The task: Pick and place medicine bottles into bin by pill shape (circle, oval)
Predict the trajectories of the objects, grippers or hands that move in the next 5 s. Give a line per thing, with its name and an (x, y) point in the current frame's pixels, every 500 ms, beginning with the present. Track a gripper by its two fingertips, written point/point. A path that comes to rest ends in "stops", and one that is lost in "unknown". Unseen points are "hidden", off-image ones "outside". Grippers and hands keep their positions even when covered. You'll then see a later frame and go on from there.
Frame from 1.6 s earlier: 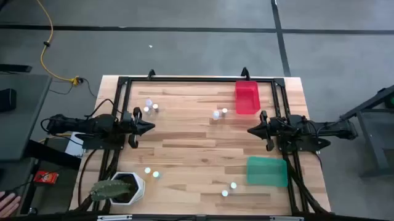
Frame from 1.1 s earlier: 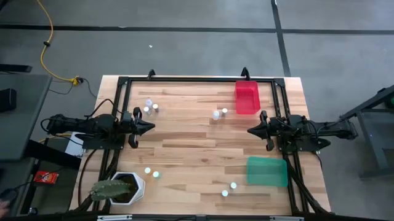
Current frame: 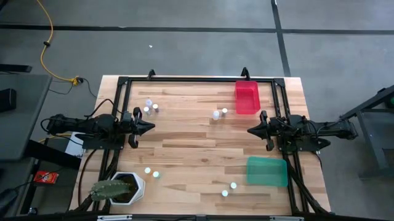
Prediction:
robot's left gripper: (155, 127)/(155, 127) (155, 127)/(155, 127) (155, 127)/(155, 127) (155, 127)/(155, 127) (155, 127)/(155, 127) (155, 127)/(155, 127) (155, 127)/(155, 127) (155, 127)/(155, 127) (141, 101)/(141, 101) (151, 96)/(153, 99) (147, 105)/(155, 109)

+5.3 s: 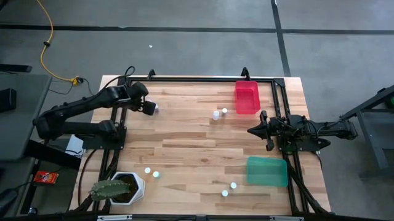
robot's left gripper: (140, 105)/(148, 107) (141, 107)/(150, 110) (143, 108)/(151, 110) (145, 109)/(150, 111) stops

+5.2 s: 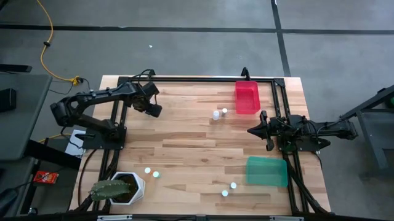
white-capped pill bottle: hidden (148, 104) (171, 111) (181, 112) (191, 113) (192, 113) (192, 114) (193, 114) (193, 114) stops
robot's left gripper: (146, 111)/(149, 112) (145, 111)/(148, 112) (168, 110)/(170, 112) (185, 111)/(186, 114) (192, 110)/(192, 114) (189, 110)/(190, 113) (191, 113)/(191, 117) (191, 112)/(191, 116) (192, 110)/(193, 114) (192, 110)/(193, 114) (191, 107)/(192, 114)
robot's right gripper: (247, 131)/(247, 131) (247, 131)/(247, 131) (248, 129)/(248, 129) (261, 101)/(261, 101) (236, 110)/(236, 109) (213, 122)/(215, 113) (197, 122)/(199, 112) (193, 123)/(195, 114) (193, 119)/(194, 114) stops

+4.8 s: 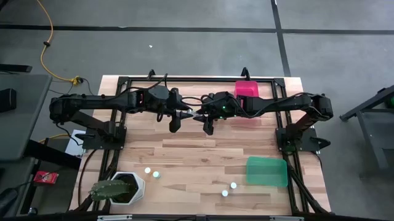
white-capped pill bottle: (193, 114) (199, 109) (227, 101) (236, 98) (246, 94) (247, 94) (247, 96) hidden hidden hidden hidden
robot's left gripper: (192, 110)/(193, 115) (186, 103)/(187, 112) (169, 92)/(170, 101) stops
robot's right gripper: (194, 119)/(194, 115) (201, 113)/(201, 109) (226, 106)/(227, 103) (239, 87)/(243, 85) (245, 96)/(249, 95) (245, 96)/(249, 96) (241, 85)/(249, 84) (228, 95)/(231, 89) (227, 105)/(229, 96) (227, 105)/(229, 96) (221, 105)/(225, 98)

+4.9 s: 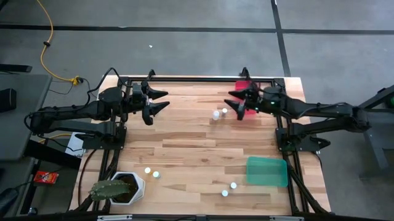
small white-capped pill bottle: (224, 112) hidden hidden hidden hidden hidden hidden (211, 105) hidden hidden hidden
robot's right gripper: (224, 101)/(227, 94) (223, 108)/(228, 101) (224, 110)/(230, 105) (222, 112)/(229, 107) (221, 113)/(227, 109) (223, 112)/(227, 110) (223, 107)/(226, 104) (213, 107)/(214, 103) (211, 109)/(212, 105) (245, 89)/(249, 87) (244, 98)/(248, 96)

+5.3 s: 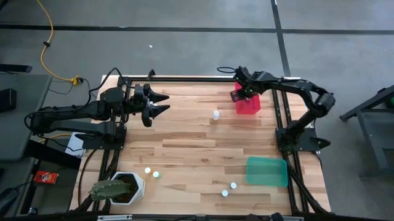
robot's left gripper: (169, 98)/(170, 106) (169, 97)/(170, 105) (169, 97)/(170, 105) (169, 97)/(170, 106) (170, 98)/(170, 107) (165, 95)/(169, 101) (149, 103)/(156, 106) (152, 105)/(159, 108) (154, 105)/(160, 108) stops
robot's right gripper: (241, 97)/(245, 95) (241, 96)/(245, 95) (240, 91)/(248, 89) (225, 99)/(226, 94) (226, 107)/(227, 99) stops

